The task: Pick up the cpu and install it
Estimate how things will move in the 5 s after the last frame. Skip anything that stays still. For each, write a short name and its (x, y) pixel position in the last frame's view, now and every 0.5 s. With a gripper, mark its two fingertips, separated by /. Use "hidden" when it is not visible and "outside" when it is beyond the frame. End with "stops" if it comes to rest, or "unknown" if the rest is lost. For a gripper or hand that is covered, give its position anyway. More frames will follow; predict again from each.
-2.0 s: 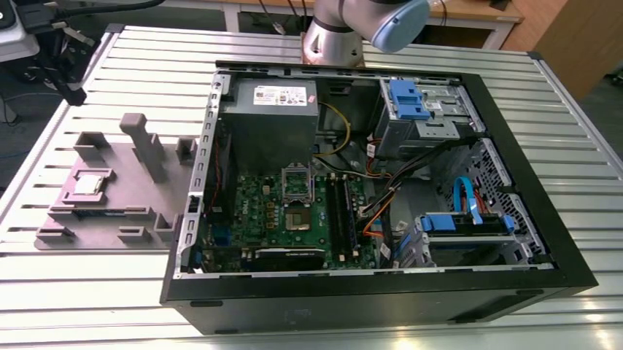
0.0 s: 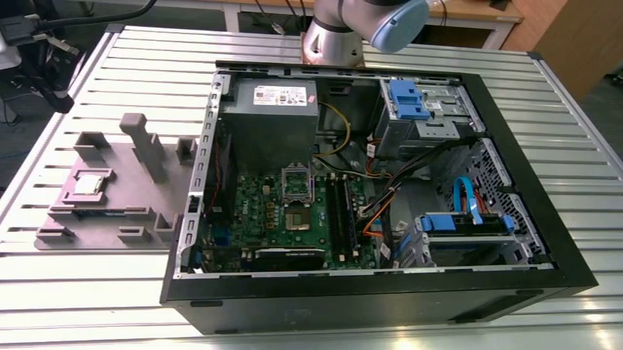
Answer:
gripper: (70, 118)/(70, 118) (69, 122)/(69, 122) (69, 122)/(69, 122) (69, 122)/(68, 122) (66, 126)/(66, 126) (64, 132)/(63, 132) stops

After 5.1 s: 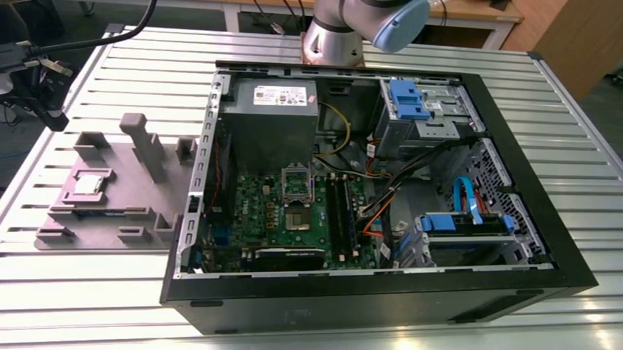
gripper: (65, 136)/(65, 136) (65, 136)/(65, 136) (64, 137)/(64, 137) (62, 138)/(62, 138) (62, 139)/(62, 139) (62, 139)/(62, 139) (62, 140)/(62, 140) (60, 142)/(60, 142) (62, 146)/(61, 146) (62, 151)/(61, 151) (62, 154)/(62, 154)

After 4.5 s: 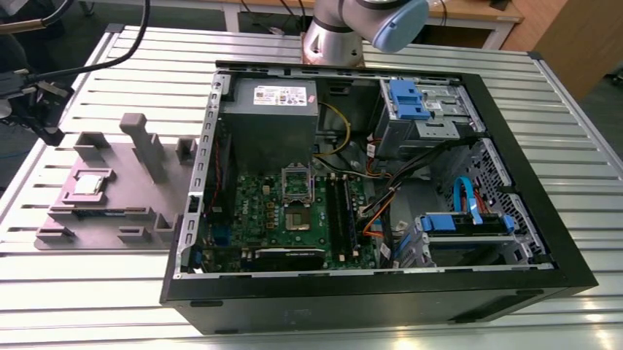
gripper: (62, 151)/(61, 151) (62, 154)/(62, 154) (64, 158)/(64, 158) (67, 162)/(66, 162) (70, 166)/(70, 166) (73, 170)/(73, 170) (75, 173)/(75, 173) (77, 176)/(77, 176) (78, 176)/(78, 176) (80, 177)/(79, 177) (82, 179)/(82, 179)

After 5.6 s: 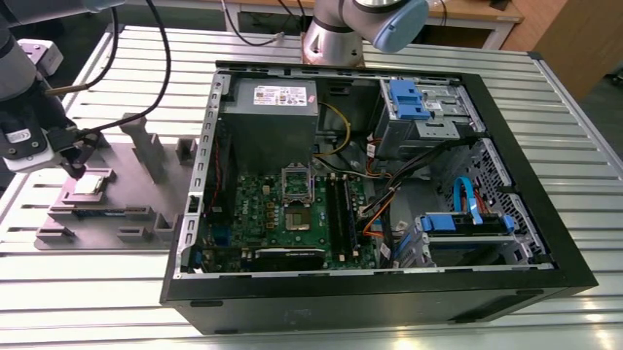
gripper: (85, 182)/(85, 182) (86, 183)/(85, 183) (86, 183)/(85, 183) (90, 183)/(81, 183) (97, 183)/(74, 183) (102, 182)/(67, 182) (105, 184)/(68, 183) (107, 187)/(71, 186) (110, 190)/(74, 190) stops

